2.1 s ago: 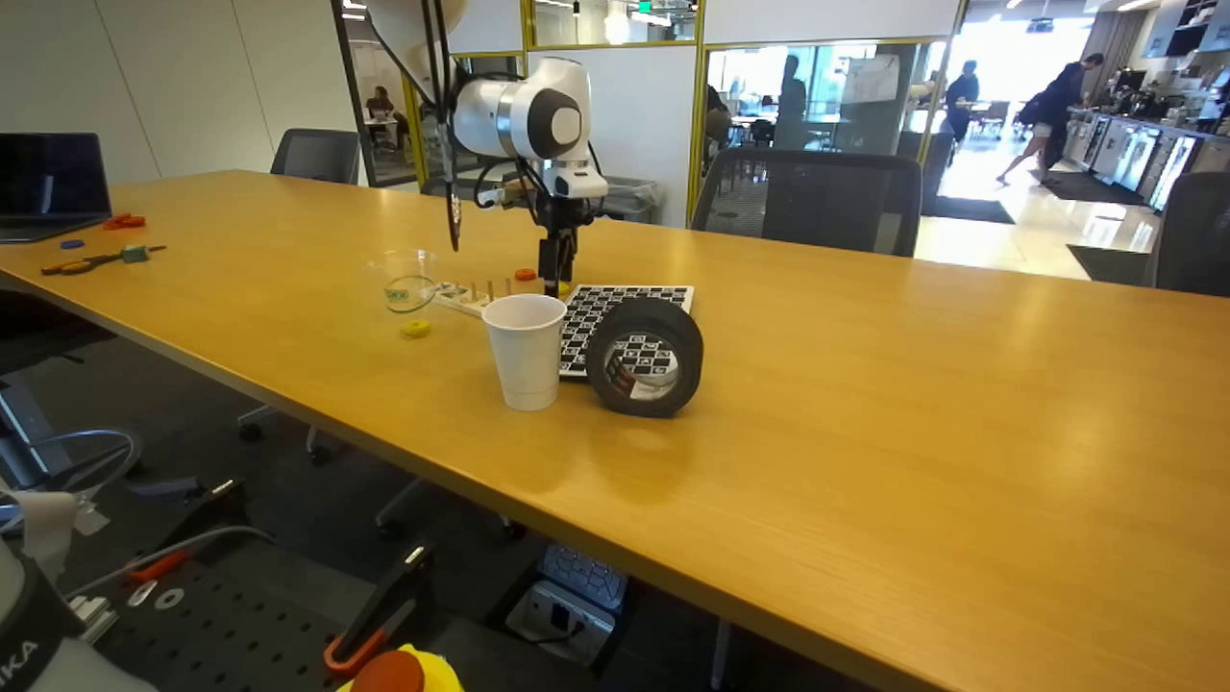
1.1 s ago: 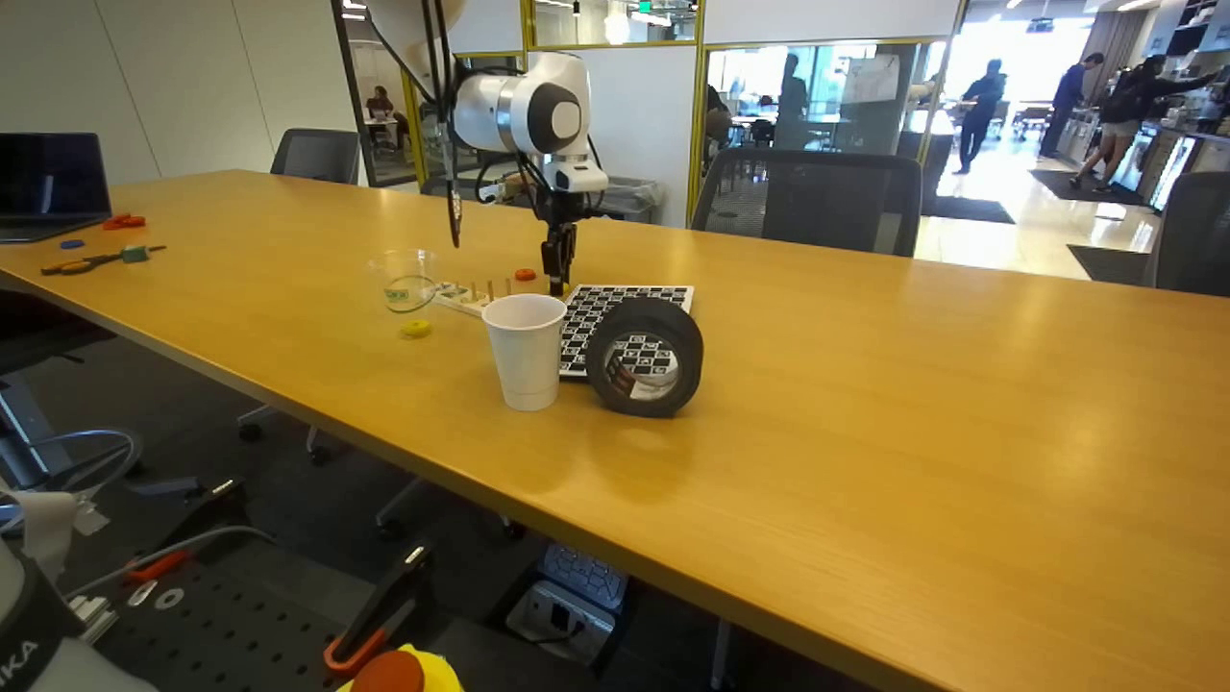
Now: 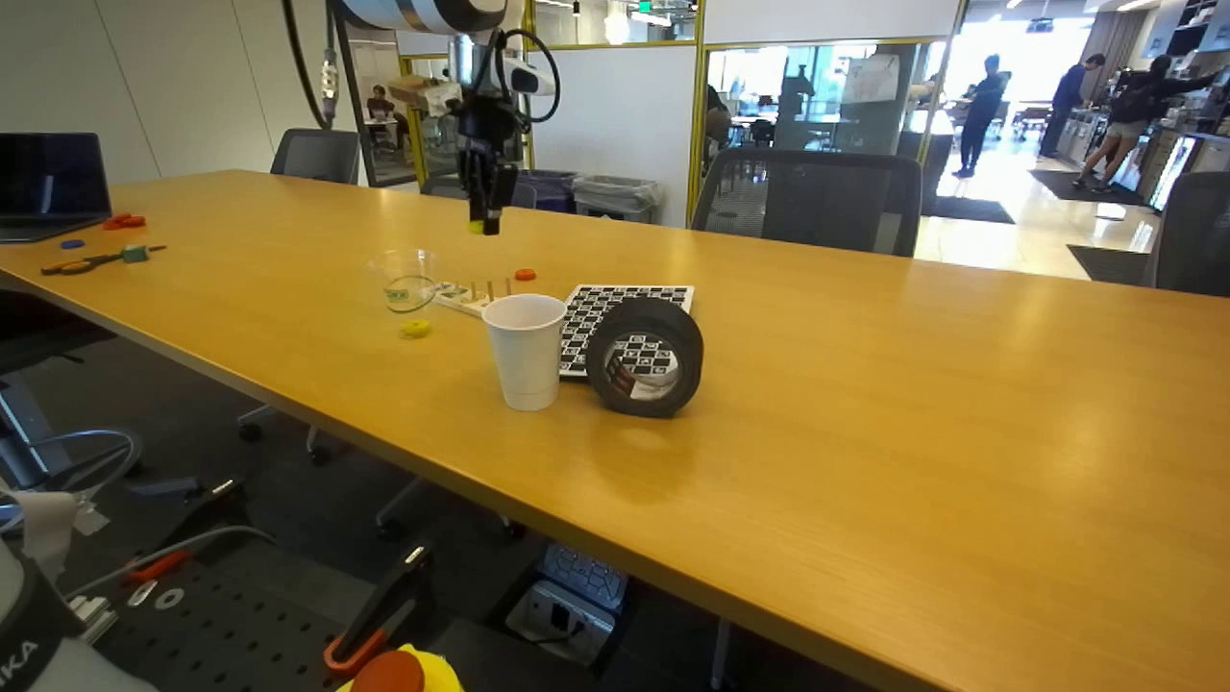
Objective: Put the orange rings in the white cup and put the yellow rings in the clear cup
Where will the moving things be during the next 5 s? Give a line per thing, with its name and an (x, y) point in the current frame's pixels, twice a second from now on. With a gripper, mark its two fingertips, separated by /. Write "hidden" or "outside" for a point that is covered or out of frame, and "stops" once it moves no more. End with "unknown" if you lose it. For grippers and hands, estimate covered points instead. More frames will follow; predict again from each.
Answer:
yellow ring: (480, 227) (421, 241) (420, 267) (422, 294) (426, 317) (432, 319) stops
gripper: (493, 234)/(480, 227) (437, 249)/(417, 240) (425, 262)/(401, 253) (419, 264)/(394, 256) (443, 259)/(401, 245) (484, 211)/(430, 201) (502, 238)/(453, 229) (539, 267)/(496, 261) (546, 269)/(505, 262) stops

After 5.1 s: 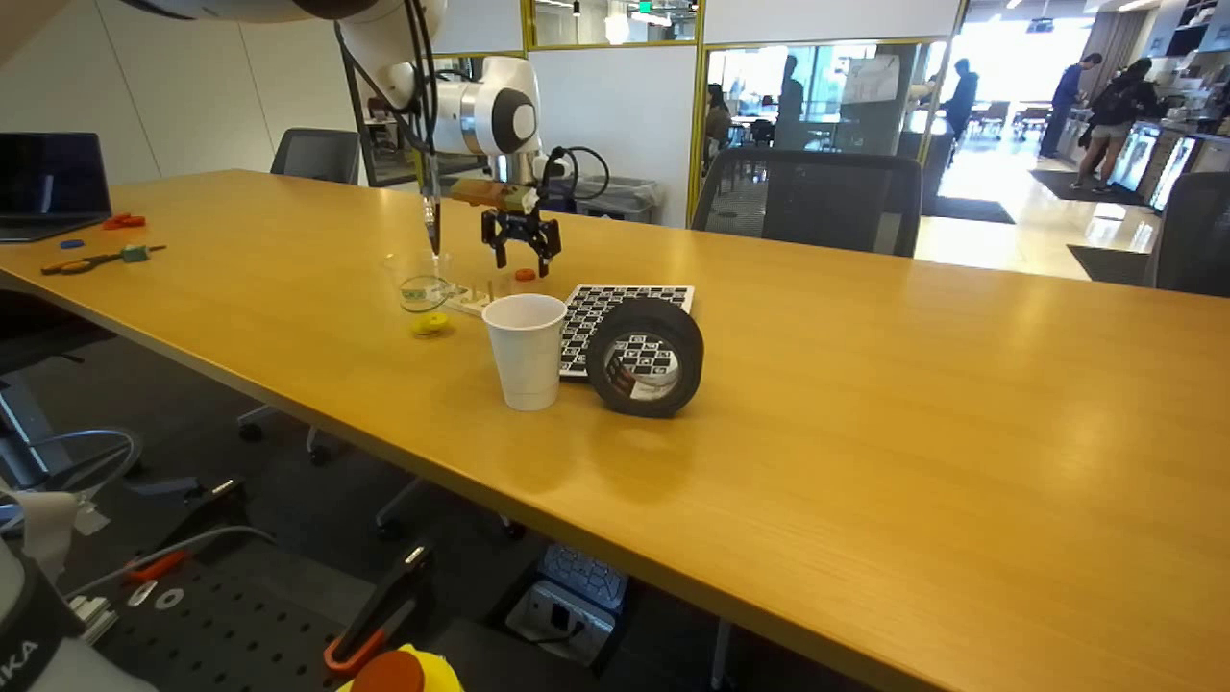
orange ring: (525, 275) (525, 275) (537, 252) (544, 240) (539, 250) (522, 279) (506, 292) (512, 294) hidden hidden hidden
gripper: (543, 275)/(504, 268) (535, 278)/(516, 275) (548, 265)/(531, 262) (556, 238)/(537, 235) (550, 256)/(531, 250) (537, 289)/(519, 278) (516, 306)/(499, 292) (524, 303)/(509, 288) (530, 309)/(501, 281) (490, 247)/(445, 226) (375, 166)/(311, 154)

